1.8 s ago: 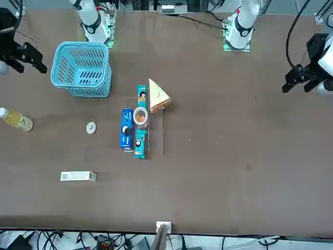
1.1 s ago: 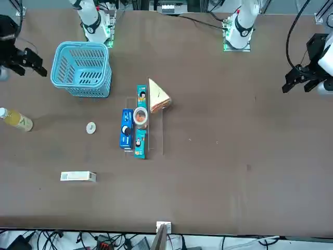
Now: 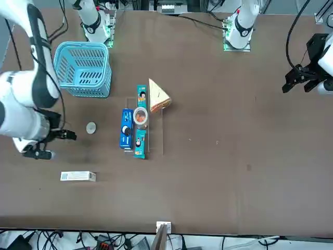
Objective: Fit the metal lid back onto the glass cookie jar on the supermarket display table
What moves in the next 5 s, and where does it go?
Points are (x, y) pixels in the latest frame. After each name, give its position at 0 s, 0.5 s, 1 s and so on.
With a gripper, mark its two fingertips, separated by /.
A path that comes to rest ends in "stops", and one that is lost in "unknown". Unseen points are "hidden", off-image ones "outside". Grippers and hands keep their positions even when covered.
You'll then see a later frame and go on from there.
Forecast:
round metal lid: (91, 128) (91, 128) (91, 128) (91, 128) (91, 128) (91, 128) (91, 128) (91, 128) (91, 128) (94, 131) (96, 134)
left gripper: (75, 140)/(76, 135) (87, 137)/(88, 132) (94, 133)/(95, 127) (96, 127)/(97, 121) (97, 127)/(98, 120) (97, 127)/(98, 121) (97, 128)/(97, 122) (95, 129)/(96, 123) (94, 130)/(94, 123) (97, 132)/(97, 125) (99, 135)/(100, 128)

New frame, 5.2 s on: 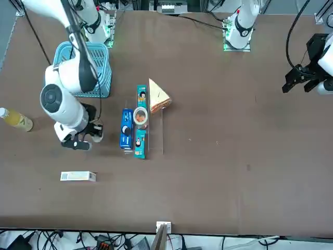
round metal lid: (97, 135) (114, 130) (130, 124) (136, 119) (140, 116) stops
left gripper: (101, 136)/(102, 129) (117, 131)/(120, 123) (132, 124)/(136, 118) (139, 120)/(143, 113) (143, 117)/(147, 110) stops

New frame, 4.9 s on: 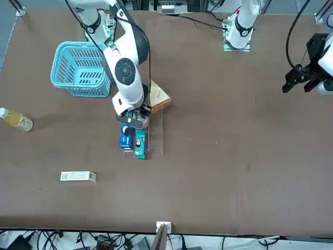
left gripper: (146, 117)/(149, 110) (146, 117)/(149, 110) (146, 117)/(149, 110) (146, 116)/(149, 109) (146, 115)/(149, 109) (146, 115)/(149, 108) (145, 115)/(149, 108) (145, 116)/(149, 108) (145, 115)/(149, 108) (145, 115)/(148, 107) (134, 107)/(137, 100)

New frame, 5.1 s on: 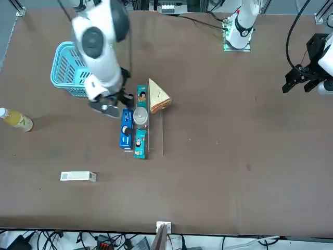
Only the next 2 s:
left gripper: (131, 105)/(133, 98) (89, 103)/(91, 95) (61, 93)/(62, 87) (54, 83)/(55, 77) (53, 72)/(54, 67)

